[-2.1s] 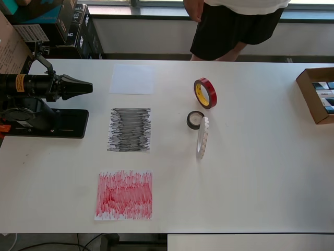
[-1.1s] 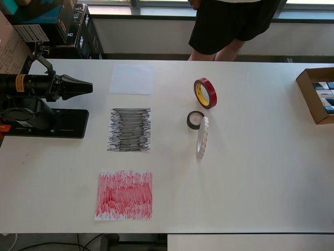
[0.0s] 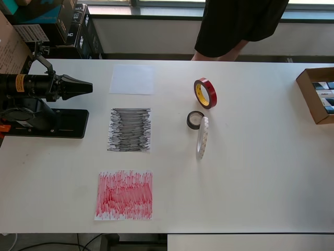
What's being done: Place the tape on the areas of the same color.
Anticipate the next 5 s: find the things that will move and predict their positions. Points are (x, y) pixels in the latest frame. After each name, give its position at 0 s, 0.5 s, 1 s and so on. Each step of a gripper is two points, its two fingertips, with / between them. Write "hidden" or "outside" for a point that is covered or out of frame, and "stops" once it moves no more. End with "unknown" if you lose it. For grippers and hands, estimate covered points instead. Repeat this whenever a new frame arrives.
robot's right gripper: (92, 87)/(92, 87) (91, 85)/(91, 85) (82, 50)/(82, 50) (129, 10)/(129, 10) (152, 39)/(152, 39) (148, 48)/(148, 48) (163, 56)/(163, 56) (181, 57)/(181, 57) (193, 76)/(193, 76) (194, 87)/(194, 87) (201, 92)/(201, 92)

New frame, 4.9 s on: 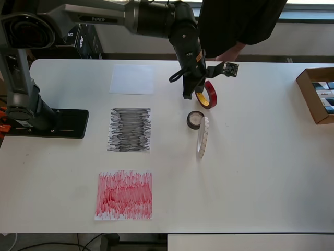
red tape roll: (205, 93) (205, 93) (206, 93) (213, 91) (216, 93) (219, 95) (220, 96) (220, 96) (219, 96) (218, 90) (217, 82)
robot's right gripper: (200, 90)/(200, 90) (199, 91)/(199, 91) (199, 92)/(199, 92) (214, 83)/(214, 83) (233, 74)/(233, 74) (216, 92)/(216, 92) (219, 86)/(216, 94) (218, 93)/(215, 100) (214, 100)/(211, 106) (213, 102)/(212, 104) (218, 79)/(217, 83)

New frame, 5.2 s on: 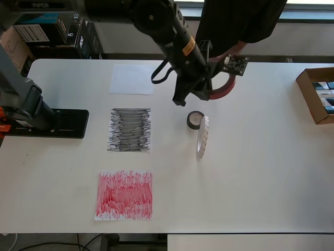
red tape roll: (216, 78) (156, 131) (95, 184) (113, 193) (126, 191) (126, 190) (126, 192) stops
robot's right gripper: (206, 93)/(205, 96) (110, 155)/(107, 159) (65, 198)/(61, 203) (106, 211)/(104, 215) (121, 205)/(119, 208) (120, 204)/(119, 208) (118, 205)/(117, 209) (120, 208)/(119, 211) (121, 206)/(118, 213) (127, 213)/(123, 221) (162, 168)/(161, 172)

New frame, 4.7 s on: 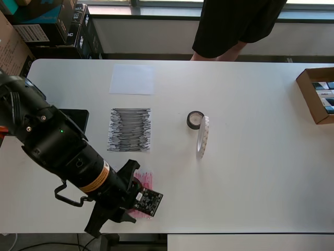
white tape roll: (202, 138) (202, 138) (202, 138) (202, 138) (202, 138) (216, 140) stops
robot's right gripper: (140, 206)/(136, 215) (170, 146)/(169, 148) (195, 125)/(195, 125) (191, 130)/(191, 130) (195, 129)/(195, 129) (217, 137)/(217, 138) (219, 144)/(219, 144) (214, 150)/(213, 153) (214, 148)/(211, 157) (213, 143)/(210, 152) (208, 147)/(203, 154)

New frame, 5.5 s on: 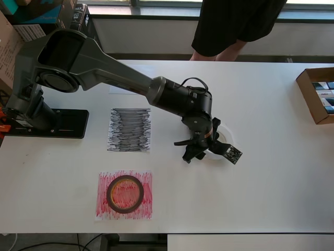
white tape roll: (216, 142) (216, 144) (217, 146) (221, 122) (202, 82) (151, 58) (137, 70) (133, 74) (133, 75) stops
small black tape roll: (190, 118) (188, 117) (185, 116) stops
robot's right gripper: (207, 146)/(202, 154) (205, 146)/(200, 153) (203, 149)/(201, 153) (220, 144)/(218, 149) (204, 84)/(205, 88) (157, 64)/(159, 67) (142, 75)/(145, 78) (138, 79)/(140, 82) (141, 81)/(143, 83) (139, 82)/(141, 85) (139, 82)/(141, 85)

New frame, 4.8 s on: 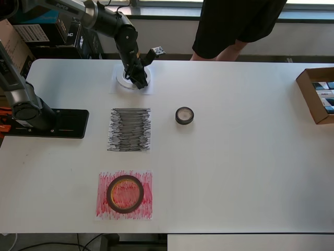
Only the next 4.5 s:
robot's right gripper: (139, 82)/(141, 85) (138, 81)/(142, 86) (152, 69)/(156, 75) (176, 92)/(177, 100) (176, 125)/(175, 134) (183, 127)/(183, 136) (190, 123)/(191, 131) (189, 112)/(190, 120) (187, 117)/(188, 124) (185, 117)/(186, 124)

